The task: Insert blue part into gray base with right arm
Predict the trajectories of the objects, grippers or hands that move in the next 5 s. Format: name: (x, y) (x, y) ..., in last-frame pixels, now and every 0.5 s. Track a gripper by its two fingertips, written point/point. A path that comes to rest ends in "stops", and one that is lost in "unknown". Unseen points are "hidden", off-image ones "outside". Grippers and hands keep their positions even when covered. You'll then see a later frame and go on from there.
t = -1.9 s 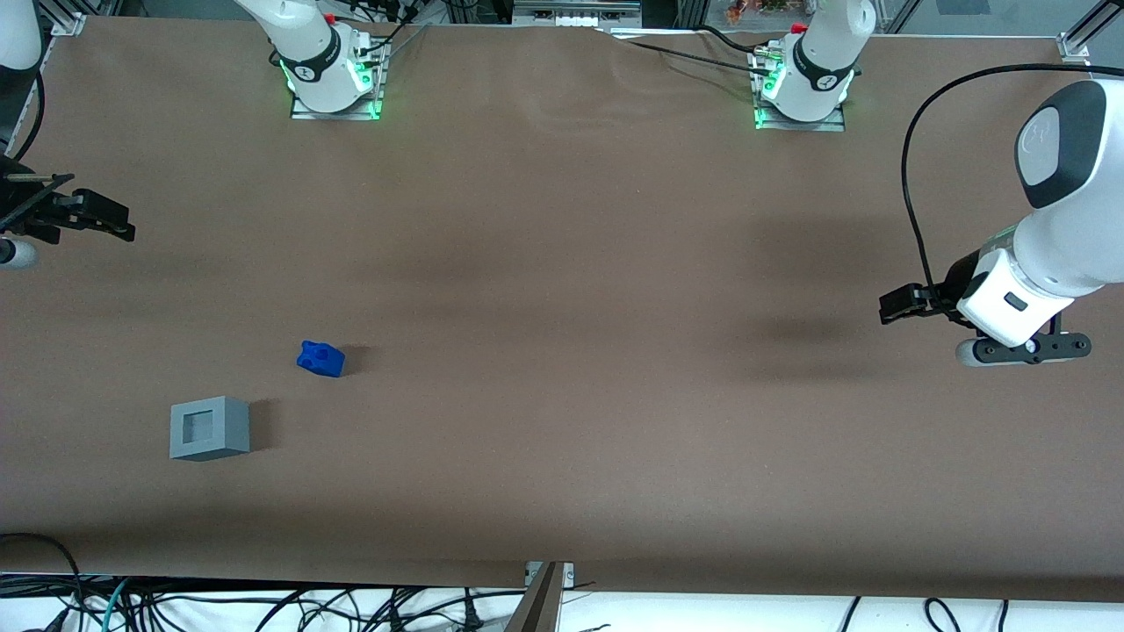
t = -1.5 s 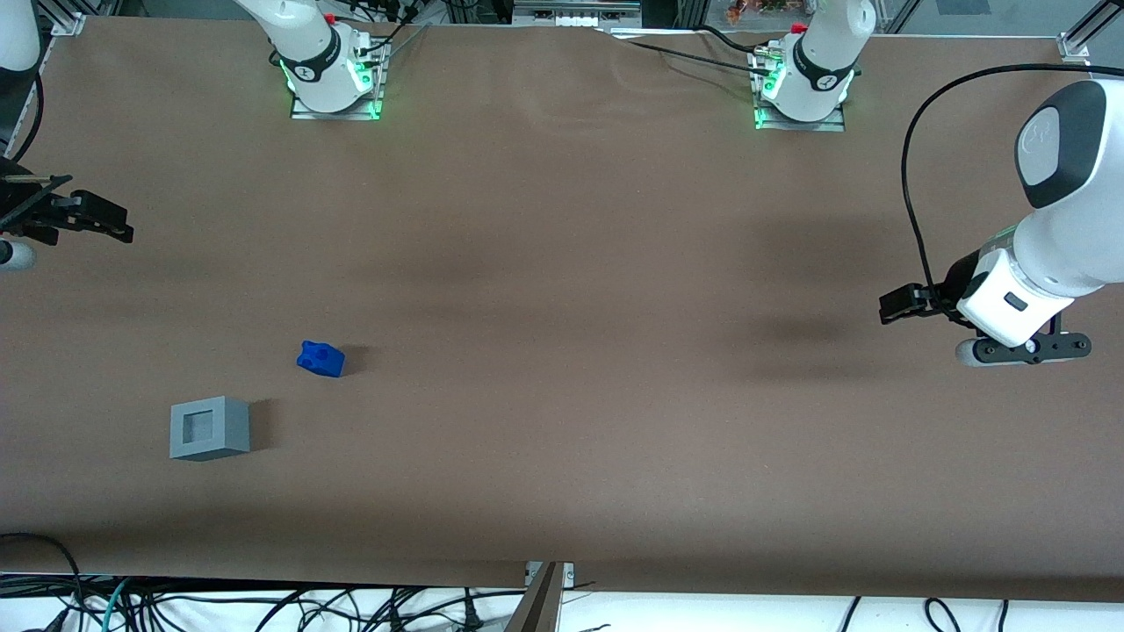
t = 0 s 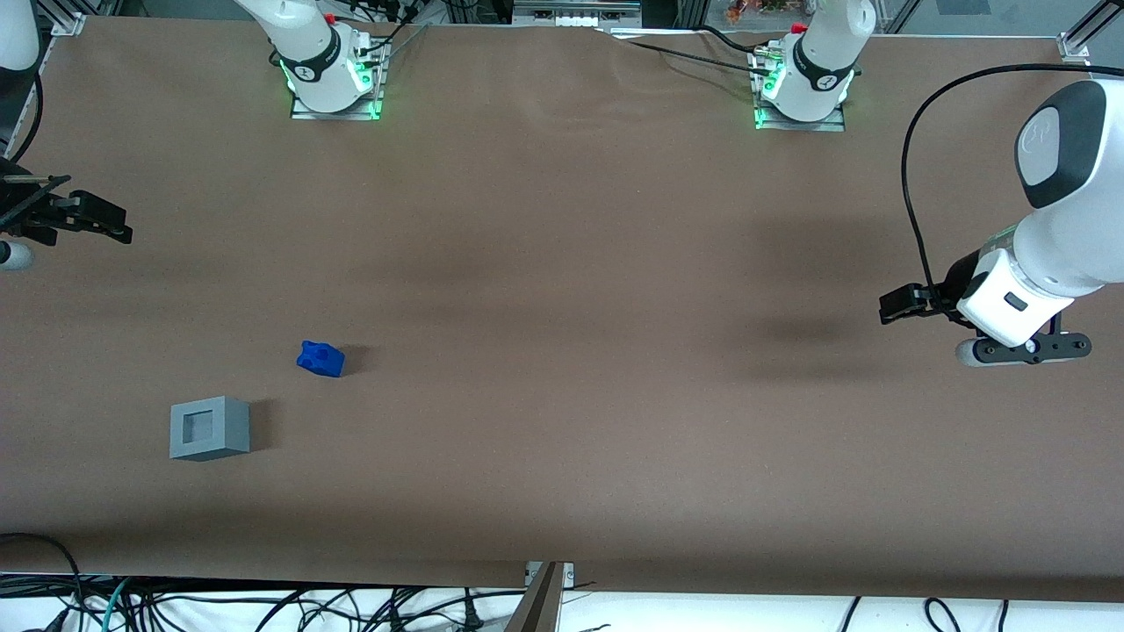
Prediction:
left gripper: (130, 242)/(132, 230) (130, 242)/(132, 230) (130, 242)/(132, 230) (131, 242)/(133, 230) (134, 242)/(136, 230) (135, 242)/(137, 230) (147, 254)/(149, 241) (206, 315)/(209, 301) (271, 359)/(277, 344) (315, 367)/(322, 351) (329, 368)/(336, 352)

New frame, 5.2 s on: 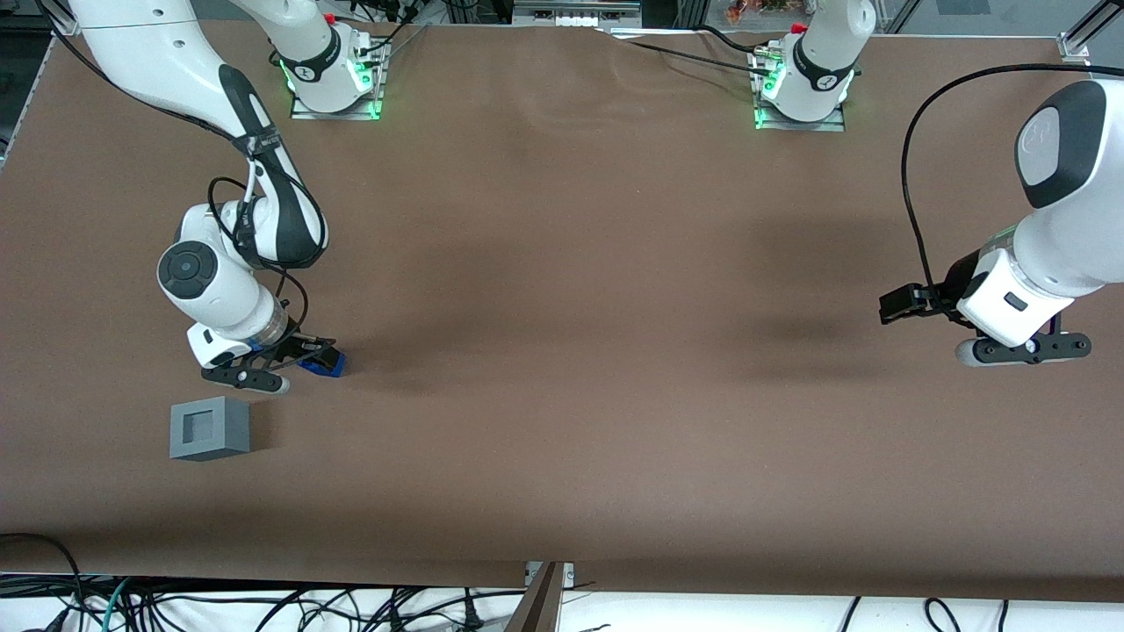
blue part: (321, 360) (321, 360) (321, 361) (295, 370) (202, 385) (189, 418) (183, 425) stops
left gripper: (332, 369)/(339, 353) (334, 368)/(341, 353) (333, 368)/(340, 354) (306, 375)/(312, 360) (211, 389)/(215, 370) (200, 420)/(201, 401) (192, 426)/(193, 407) stops

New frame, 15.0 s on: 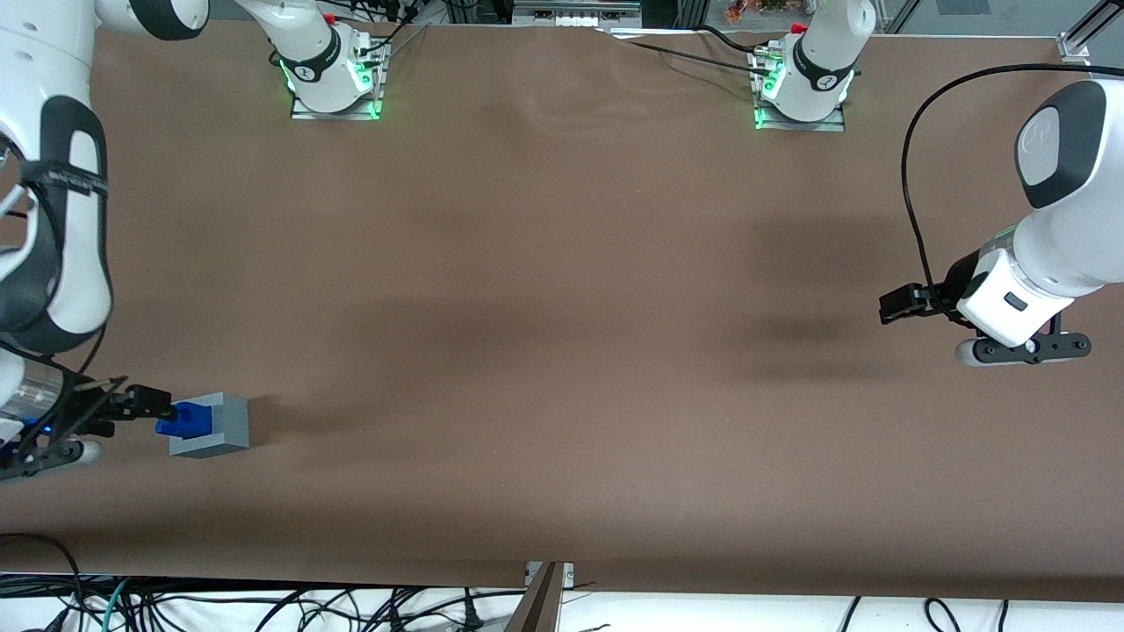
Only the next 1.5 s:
left gripper: (174, 420)/(172, 399) (146, 329)/(146, 315) (126, 274)/(127, 260) (111, 230)/(112, 216)

